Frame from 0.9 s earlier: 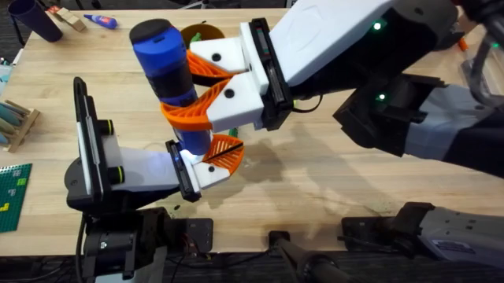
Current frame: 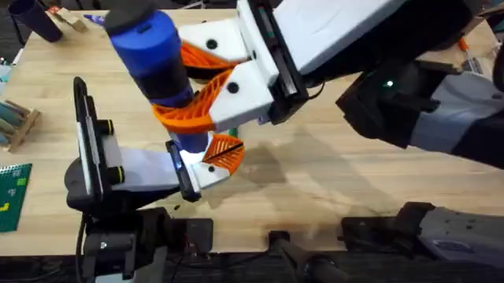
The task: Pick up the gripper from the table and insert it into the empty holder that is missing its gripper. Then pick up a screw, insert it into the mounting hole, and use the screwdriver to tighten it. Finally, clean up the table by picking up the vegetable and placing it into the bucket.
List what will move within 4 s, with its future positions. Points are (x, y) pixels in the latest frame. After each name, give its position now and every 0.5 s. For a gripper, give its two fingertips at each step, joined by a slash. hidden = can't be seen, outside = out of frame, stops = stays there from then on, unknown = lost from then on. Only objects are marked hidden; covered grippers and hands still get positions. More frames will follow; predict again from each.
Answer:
blue and black electric screwdriver: (159, 77) (161, 81) (162, 84) (163, 86) (164, 87) (164, 88) (162, 82) (147, 54) (138, 38)
right gripper: (153, 107)/(153, 63) (154, 109)/(153, 65) (156, 111)/(153, 68) (157, 112)/(154, 69) (157, 112)/(154, 70) (157, 112)/(155, 70) (150, 102)/(149, 63) (111, 50)/(118, 24) (87, 18)/(99, 0)

